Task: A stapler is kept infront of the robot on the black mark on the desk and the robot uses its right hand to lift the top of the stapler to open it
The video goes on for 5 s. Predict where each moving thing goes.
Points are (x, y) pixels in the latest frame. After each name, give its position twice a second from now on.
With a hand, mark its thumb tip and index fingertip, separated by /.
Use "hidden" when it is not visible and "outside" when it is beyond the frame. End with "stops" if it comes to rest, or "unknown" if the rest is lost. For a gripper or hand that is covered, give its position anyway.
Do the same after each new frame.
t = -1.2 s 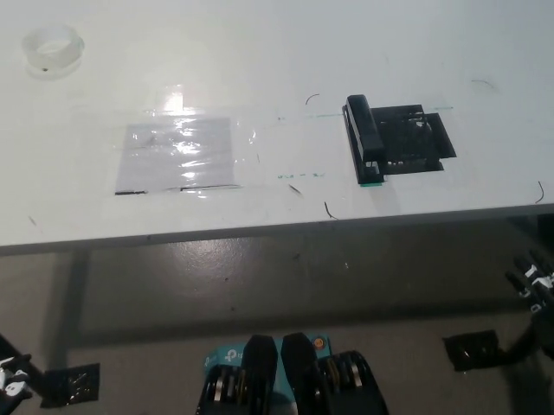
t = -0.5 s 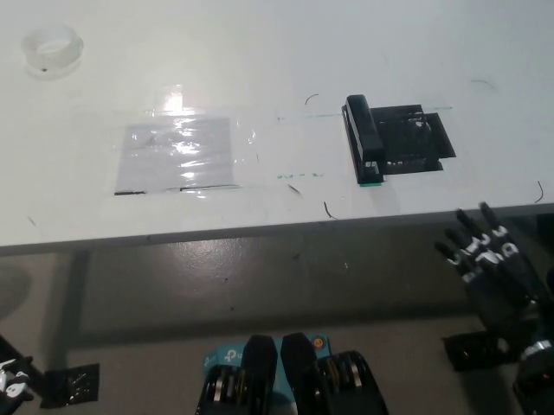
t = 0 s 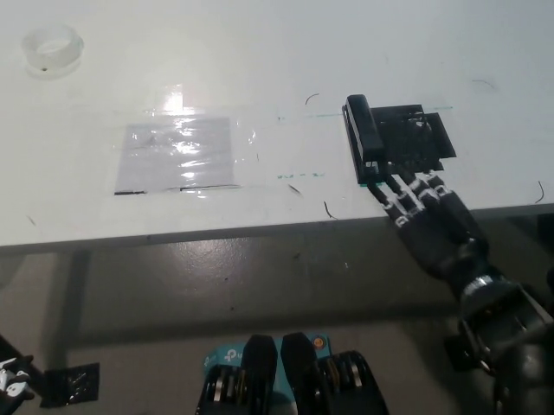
black stapler: (364, 140) (364, 140) (364, 140) (364, 140) (364, 140) (364, 140) (363, 139) (358, 134) (357, 124) (356, 107) (356, 100)
right robot hand: (415, 170)/(399, 167) (389, 147)/(380, 154) (386, 142)/(378, 153) (387, 143)/(379, 155) (394, 144)/(387, 156) (401, 138)/(393, 151) (395, 128)/(389, 141) (382, 72)/(383, 91) (372, 40)/(376, 63) (371, 7)/(372, 27) (370, 0)/(370, 11)
left robot hand: (31, 358)/(32, 396) (30, 357)/(32, 395) (31, 354)/(35, 386) (32, 351)/(37, 378) (30, 350)/(35, 378) (29, 351)/(34, 379) (27, 354)/(33, 384) (26, 362)/(30, 400) (16, 380)/(29, 402) stops

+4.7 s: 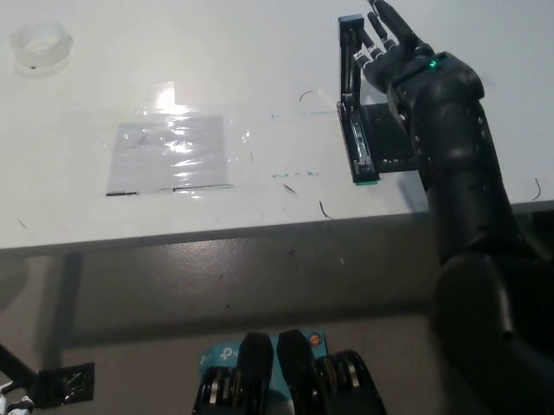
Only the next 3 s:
black stapler: (356, 102) (356, 99) (366, 112) (371, 137) (368, 138) (363, 140) (359, 140)
right robot hand: (373, 0)/(370, 14) (369, 0)/(370, 10) (389, 18)/(416, 41) (403, 122)/(407, 130) (418, 140)/(405, 137) (475, 201)/(457, 201) (525, 253)/(510, 262)
left robot hand: (15, 384)/(29, 405) (16, 385)/(30, 405) (21, 383)/(36, 398) (28, 382)/(37, 395) (22, 377)/(32, 391) (13, 375)/(26, 391) (7, 374)/(22, 393)

